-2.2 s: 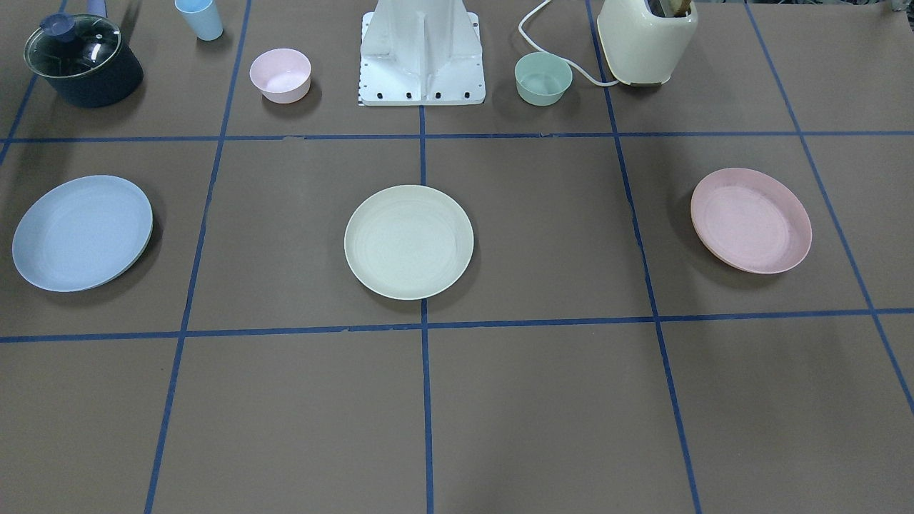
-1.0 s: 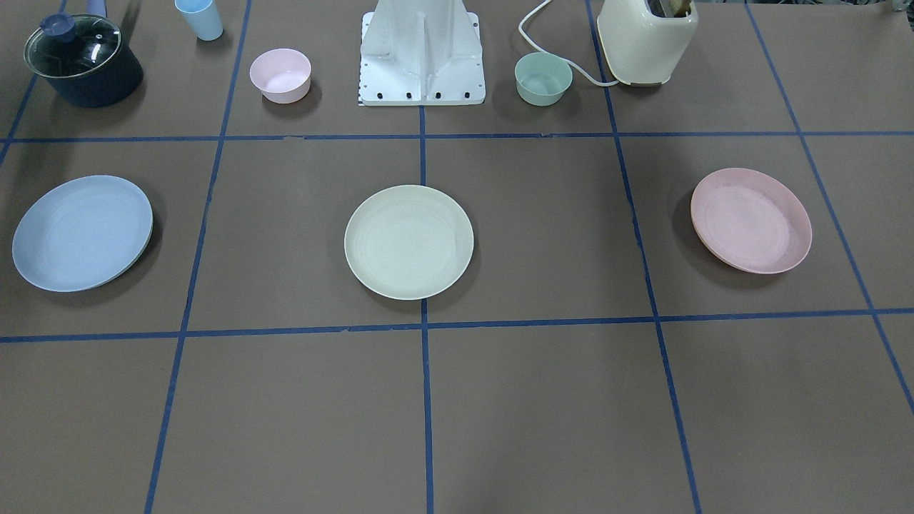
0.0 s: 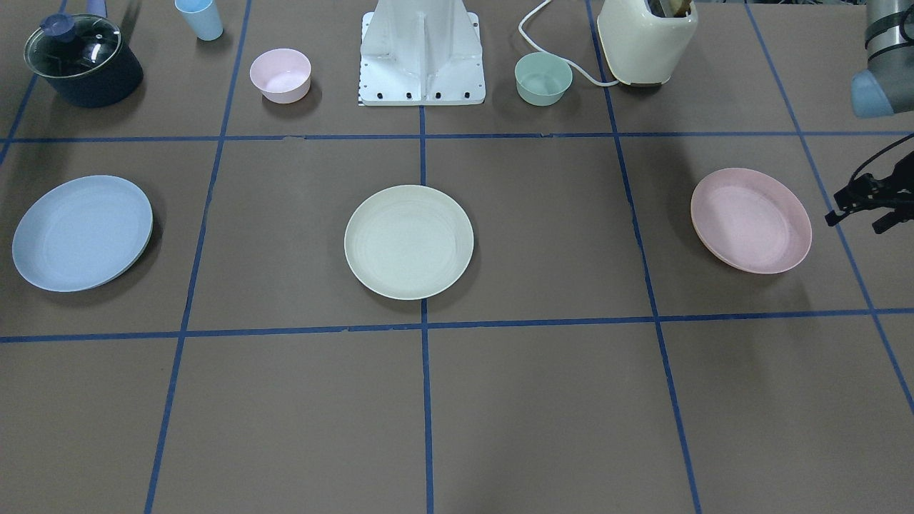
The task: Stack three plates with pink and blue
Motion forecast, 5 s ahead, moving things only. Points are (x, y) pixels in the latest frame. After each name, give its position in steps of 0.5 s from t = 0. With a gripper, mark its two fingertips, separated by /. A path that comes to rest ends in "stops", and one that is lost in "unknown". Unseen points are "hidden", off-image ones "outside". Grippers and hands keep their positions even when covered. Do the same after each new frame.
pink plate: (751, 220) (751, 220) (751, 220) (750, 220) (745, 220) (741, 212) (735, 206) (720, 208) (703, 207) (686, 205) (670, 204)
robot's left gripper: (874, 230)/(830, 222) (819, 224)/(778, 217) (816, 224)/(777, 218) (807, 225)/(781, 221) (799, 225)/(790, 224) (798, 222)/(796, 221) (797, 206)/(795, 205) (781, 202)/(779, 202) (750, 194)/(749, 194) (739, 192)/(737, 192) (736, 191)/(734, 191)
robot's right gripper: outside outside outside outside outside outside outside outside (3, 247)/outside (29, 246)/outside (39, 244)/outside

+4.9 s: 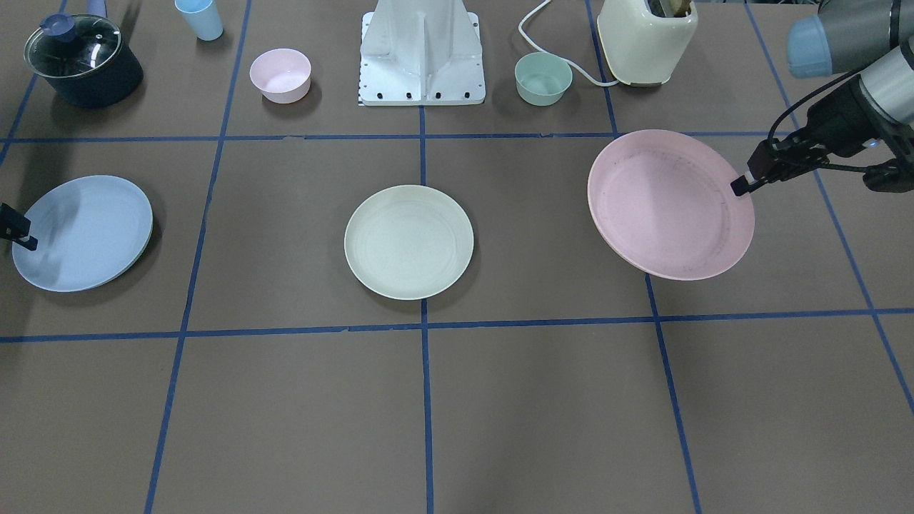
pink plate: (671, 204) (660, 200) (648, 196) (586, 193) (512, 190) (457, 194) (439, 211) (421, 228) (408, 240) stops
light blue plate: (83, 233) (88, 234) (93, 235) (88, 230) (81, 222) (82, 217) (101, 217) (121, 217) (158, 220) (238, 228) (312, 235)
robot's left gripper: (736, 191)/(735, 191) (735, 191)/(734, 191) (723, 186)/(721, 185) (641, 181)/(639, 181) (563, 175)/(561, 175) (510, 180)/(508, 180) (479, 205)/(477, 205) (469, 214)/(467, 214) (478, 207)/(458, 209) (534, 198)/(495, 198) (596, 220)/(555, 216)
robot's right gripper: (38, 245)/outside (27, 249)/(22, 250) (32, 243)/(30, 243) (16, 231)/(14, 232) (9, 229)/(7, 230) (14, 228)/(12, 229) (28, 223)/(27, 224) (52, 224)/(50, 224) (80, 227)/(78, 227) (161, 237)/(159, 237) (250, 238)/(248, 238)

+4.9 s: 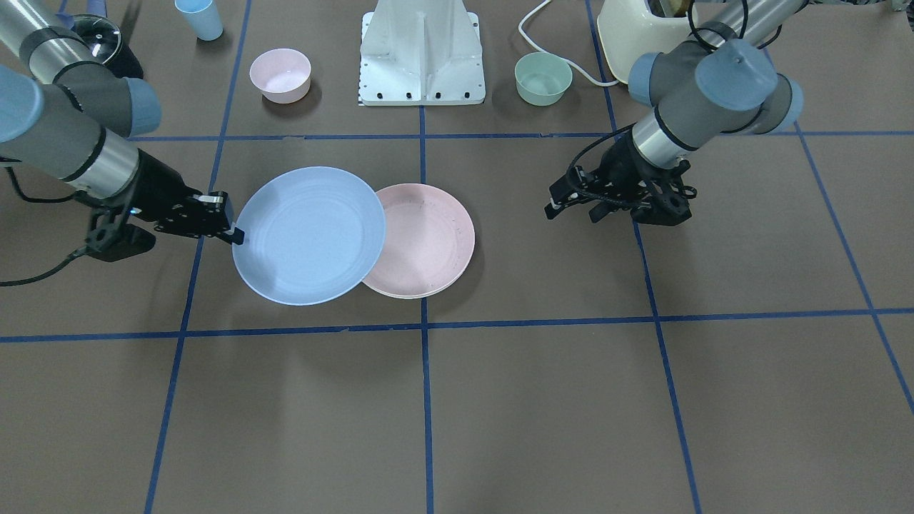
light blue plate: (308, 236) (342, 234) (376, 232) (409, 230) stops
robot's left gripper: (590, 218)/(549, 214) (629, 223)/(587, 218) (657, 222)/(614, 216) (663, 222)/(621, 216) (675, 222)/(633, 218) (764, 230)/(718, 223) outside/(856, 220) outside outside outside outside
robot's right gripper: (241, 239)/(239, 240) (312, 230)/(310, 231) (341, 226)/(339, 227) (349, 226)/(345, 227) (350, 233)/(309, 242) (261, 263)/(209, 269) (101, 271)/(39, 281) outside outside outside outside

